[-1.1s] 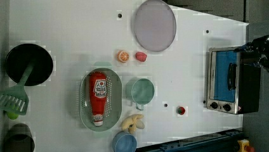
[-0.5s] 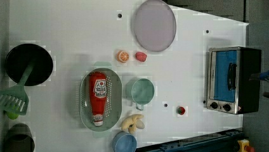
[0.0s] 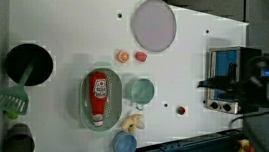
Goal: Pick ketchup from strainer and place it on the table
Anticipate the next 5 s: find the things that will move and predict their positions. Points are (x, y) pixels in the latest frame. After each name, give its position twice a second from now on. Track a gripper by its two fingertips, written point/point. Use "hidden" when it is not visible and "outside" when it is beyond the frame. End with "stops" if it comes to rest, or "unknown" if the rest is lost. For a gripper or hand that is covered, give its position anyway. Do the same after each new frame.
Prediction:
red plush ketchup bottle: (98, 97) (98, 97) (98, 97) (98, 97) (98, 97) (103, 95) (117, 89) (131, 84) (154, 76) (193, 64) (218, 65)
robot gripper: (198, 86)/(201, 83) (154, 95)/(158, 94) (121, 102)/(125, 101) (104, 103)/(110, 104) (96, 104)/(104, 104) (99, 101)/(108, 101) (112, 95)/(120, 95) (125, 88)/(132, 90) (147, 78)/(153, 79) (188, 63)/(194, 62) (215, 62)/(221, 60)

